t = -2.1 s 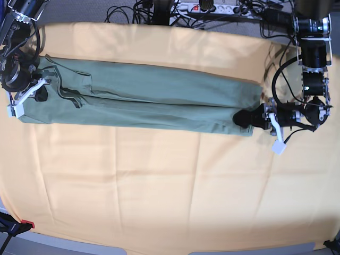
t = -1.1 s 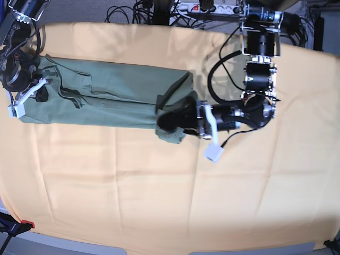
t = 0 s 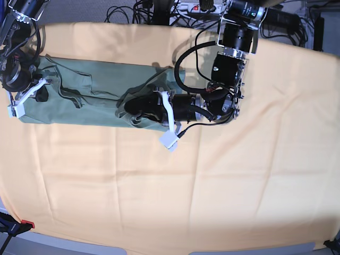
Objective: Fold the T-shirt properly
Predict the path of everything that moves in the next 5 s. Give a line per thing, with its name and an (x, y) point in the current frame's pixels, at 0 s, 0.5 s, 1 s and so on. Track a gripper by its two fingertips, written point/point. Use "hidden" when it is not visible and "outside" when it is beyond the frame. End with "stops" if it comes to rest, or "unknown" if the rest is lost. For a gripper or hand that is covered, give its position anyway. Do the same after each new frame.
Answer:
green T-shirt: (101, 94) (101, 94) (101, 94) (101, 94) (101, 94) (101, 94) (101, 94) (94, 91) (80, 88) (91, 91) (114, 94)
robot's left gripper: (130, 112)/(129, 111) (131, 121)/(122, 110) (137, 128)/(137, 128) (162, 132)/(162, 132) (127, 91)/(127, 91) (160, 130)/(160, 130) (209, 133)/(209, 133) stops
robot's right gripper: (49, 102)/(48, 102) (50, 102)/(49, 102) (50, 102)/(49, 102) (50, 102)/(49, 102) (50, 102)/(49, 102) (33, 122)/(24, 122) (21, 94)/(13, 87) (53, 90)/(48, 88) (20, 94)/(19, 93) (45, 113)/(44, 114) (128, 99)/(126, 100)

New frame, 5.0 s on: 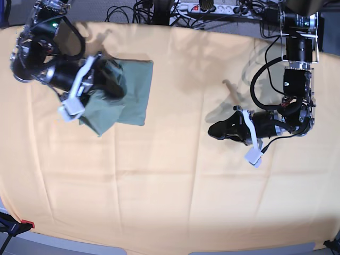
green T-shirt: (114, 94) (124, 95) (134, 94) (134, 92) (134, 92) (134, 93) (126, 100) (115, 108) (116, 108) (125, 110) (124, 105)
robot's left gripper: (211, 134)/(211, 134) (211, 134)/(211, 134) (212, 134)/(211, 133) (206, 128)/(206, 128) (155, 69)/(155, 68) (141, 45)/(141, 44) (156, 86)/(156, 86) (146, 138)/(146, 138) (163, 168)/(163, 168) (191, 163)/(191, 163) (203, 144)/(203, 143)
robot's right gripper: (123, 100)/(121, 101) (175, 78)/(161, 101) (171, 86)/(157, 107) (124, 127)/(124, 127) (92, 142)/(91, 142) (98, 134)/(98, 134) (99, 114)/(99, 115) (83, 92)/(82, 93) (67, 105)/(67, 106) (102, 84)/(102, 84) (89, 95)/(89, 95)

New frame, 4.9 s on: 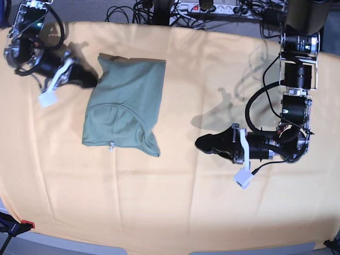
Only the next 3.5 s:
robot's left gripper: (199, 146)/(199, 146) (200, 93)/(199, 93) (234, 46)/(234, 45) outside outside outside outside outside
robot's right gripper: (95, 88)/(95, 88) (72, 79)/(72, 79) (57, 29)/(57, 30) outside outside outside outside outside

